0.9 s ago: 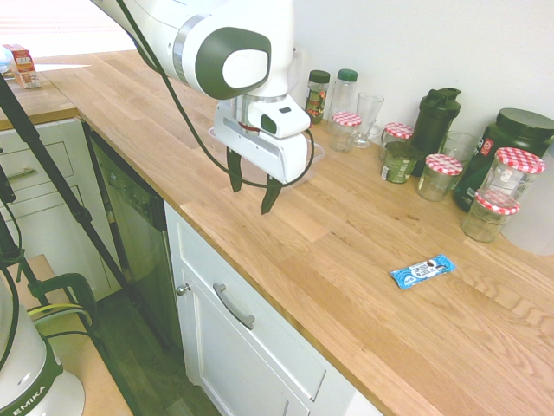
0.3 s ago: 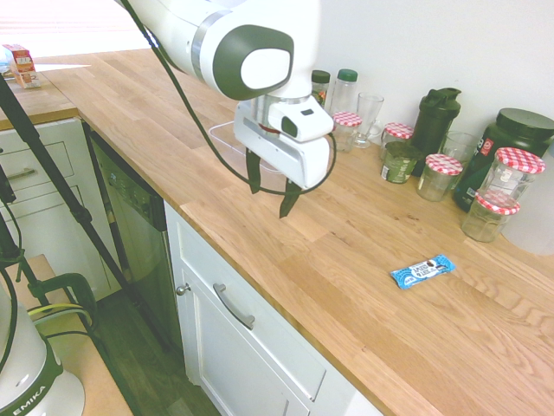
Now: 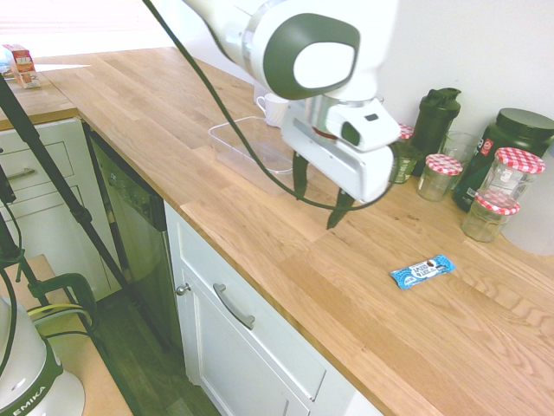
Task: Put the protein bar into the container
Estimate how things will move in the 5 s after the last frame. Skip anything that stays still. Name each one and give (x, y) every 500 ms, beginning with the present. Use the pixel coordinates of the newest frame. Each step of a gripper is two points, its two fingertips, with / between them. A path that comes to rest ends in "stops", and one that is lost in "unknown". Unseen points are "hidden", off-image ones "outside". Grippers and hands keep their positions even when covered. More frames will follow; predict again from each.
blue wrapped protein bar: (422, 271) (422, 271) (422, 271) (422, 271) (422, 271) (420, 270) (415, 260) (399, 211) (319, 137) (292, 134) (275, 136)
gripper: (340, 228)/(310, 200) (402, 243)/(371, 212) (429, 264)/(397, 234) (431, 281)/(400, 250) (432, 284)/(400, 254) (426, 278)/(408, 261) (419, 268)/(410, 261) (397, 207)/(388, 201) (327, 142)/(318, 139) (281, 130)/(274, 128) (277, 136)/(271, 134)

